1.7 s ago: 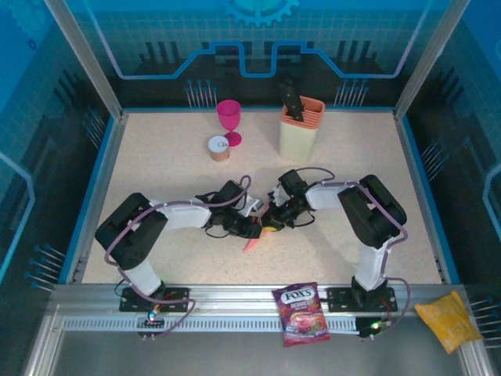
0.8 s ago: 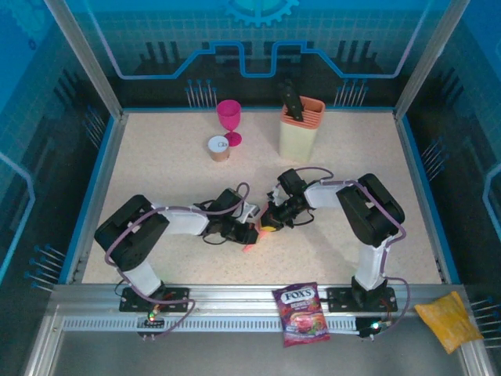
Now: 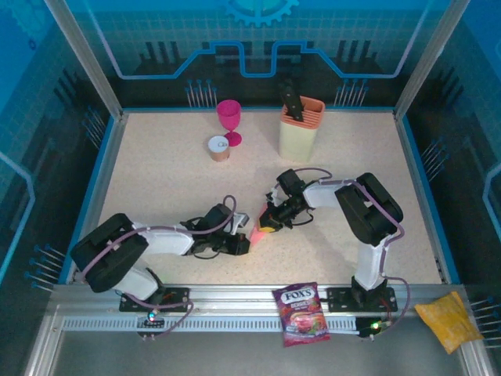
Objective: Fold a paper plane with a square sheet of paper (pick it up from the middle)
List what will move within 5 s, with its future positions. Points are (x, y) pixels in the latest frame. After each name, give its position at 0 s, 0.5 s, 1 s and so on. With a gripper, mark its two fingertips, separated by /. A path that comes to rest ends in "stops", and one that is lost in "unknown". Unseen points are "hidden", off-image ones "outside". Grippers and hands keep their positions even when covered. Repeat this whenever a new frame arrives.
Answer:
robot's left gripper: (249, 250)/(249, 250) (234, 264)/(234, 264) (254, 244)/(254, 244) (257, 244)/(257, 244) stops
robot's right gripper: (262, 233)/(262, 233) (262, 233)/(262, 233) (262, 233)/(262, 233) (262, 232)/(262, 232) (267, 225)/(267, 225) (283, 214)/(283, 214) (296, 206)/(296, 206) (270, 220)/(270, 220) (264, 230)/(264, 230) (285, 215)/(285, 215) (306, 200)/(306, 200)

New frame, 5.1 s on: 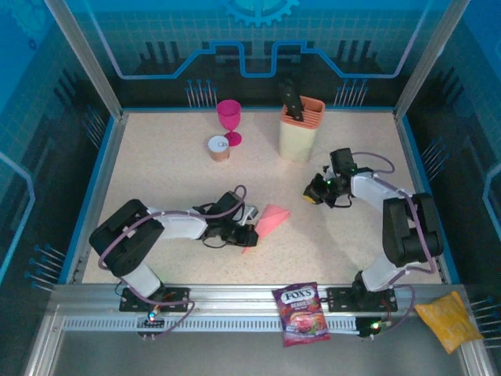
pink folded paper plane: (266, 225) (265, 224) (265, 224) (265, 224) (265, 224) (265, 224) (267, 224) (269, 226) (272, 229) (261, 215) (248, 210)
robot's left gripper: (256, 243)/(257, 243) (250, 199)/(257, 197) (255, 206)/(261, 204) (259, 218)/(265, 216) (259, 222)/(265, 220) (256, 214)/(263, 213) (260, 218)/(267, 217) (268, 225)/(273, 224) (274, 231)/(275, 231) (256, 196)/(257, 196) (241, 207)/(242, 207)
robot's right gripper: (304, 198)/(304, 198) (288, 221)/(289, 221) (287, 226)/(287, 226) stops

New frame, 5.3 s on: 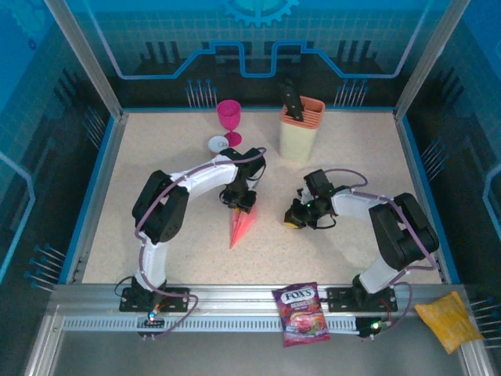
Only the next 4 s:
robot's left gripper: (240, 212)/(244, 213) (235, 218)/(251, 224) (233, 221)/(254, 229) (240, 206)/(263, 214) (229, 171)/(257, 176) (159, 172)/(188, 169) (154, 182)/(181, 179) (165, 175)/(191, 175) (165, 175)/(191, 175)
robot's right gripper: (285, 224)/(285, 224) (285, 225)/(285, 225) (285, 225)/(285, 225) (284, 223)/(284, 223) (295, 189)/(312, 198) (345, 170)/(373, 179) (336, 175)/(363, 177) (326, 178)/(352, 175) (325, 177)/(351, 174)

